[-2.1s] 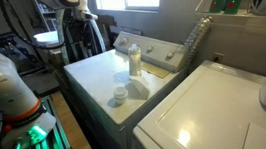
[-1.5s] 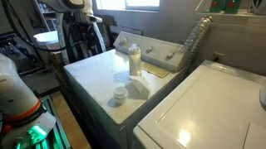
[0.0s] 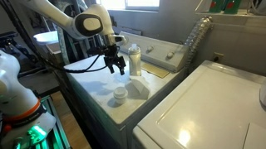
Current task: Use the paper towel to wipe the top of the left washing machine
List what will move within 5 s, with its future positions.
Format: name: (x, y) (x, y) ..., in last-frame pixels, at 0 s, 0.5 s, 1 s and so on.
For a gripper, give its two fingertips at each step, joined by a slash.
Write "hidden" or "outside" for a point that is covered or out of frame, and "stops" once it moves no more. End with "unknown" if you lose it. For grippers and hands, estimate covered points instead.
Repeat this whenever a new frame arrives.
white paper towel: (138, 87) (140, 86) (143, 85) (143, 84) (138, 80) (127, 77) (116, 75) (117, 76) (116, 77) (117, 76) (118, 74)
gripper: (123, 74)/(113, 73) (131, 79)/(121, 79) (136, 83)/(126, 82) (135, 88)/(128, 87) (132, 86)/(131, 85) (126, 81)/(126, 80) (116, 74)/(116, 74) (112, 73)/(110, 71) (111, 74)/(107, 68) (113, 69)/(107, 63) (124, 66)/(116, 62)

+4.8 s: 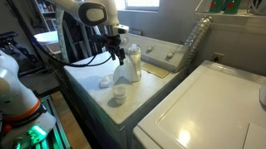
white paper towel: (118, 74) (118, 74) (117, 75) (116, 75) (116, 76) (116, 76) (116, 76) (116, 79) (115, 82) (115, 83) (113, 81)
gripper: (122, 65)/(114, 61) (123, 70)/(115, 65) (118, 72)/(115, 70) (115, 76)/(113, 76) (116, 71)/(109, 70) (120, 61)/(111, 59) (123, 64)/(113, 62) (120, 75)/(109, 72) (119, 81)/(108, 78) (118, 83)/(107, 80) (116, 81)/(107, 78)

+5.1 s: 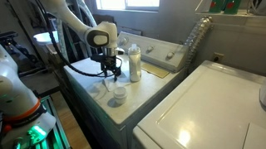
white paper towel: (112, 81) (110, 78) (111, 78) (113, 78) (113, 71) (111, 69) (109, 74) (110, 78) (117, 81) (117, 77) (115, 72)
gripper: (116, 80)/(106, 77) (112, 79)/(108, 77) (112, 76)/(111, 75) (114, 76)/(114, 76) (116, 68)/(115, 67) (109, 60)/(109, 60) (107, 70)/(107, 70) (110, 79)/(110, 79) (116, 82)/(116, 82) (119, 76)/(119, 76) (115, 73)/(115, 73)

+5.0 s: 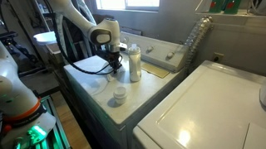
white paper towel: (115, 72) (118, 79) (112, 76) (117, 78) (120, 81) (117, 77) (114, 71) (113, 73) (113, 76) (114, 76) (117, 75)
gripper: (115, 73)/(115, 73) (116, 81)/(116, 81) (112, 76)/(112, 76) (115, 79)/(115, 79) (119, 83)/(119, 83) (122, 76)/(122, 76) (115, 71)/(115, 71) (115, 78)/(115, 78) (119, 80)/(118, 80) (110, 75)/(110, 75) (120, 75)/(120, 75)

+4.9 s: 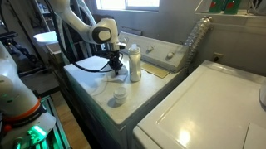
white paper towel: (116, 74) (117, 77) (113, 76) (109, 73) (105, 77) (109, 82) (112, 82) (115, 78) (117, 74) (117, 72) (118, 71)
gripper: (117, 75)/(117, 74) (120, 77)/(120, 77) (114, 77)/(114, 77) (109, 73)/(109, 73) (105, 76)/(105, 76) (111, 85)/(111, 85) (118, 82)/(118, 82) (119, 76)/(119, 75) (116, 75)/(114, 74) (121, 63)/(114, 61) (120, 57)/(111, 55)

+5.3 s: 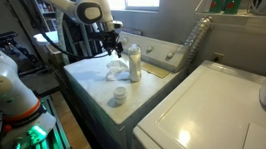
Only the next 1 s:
gripper: (120, 58)/(111, 55) (120, 57)/(111, 55) (119, 48)/(110, 46)

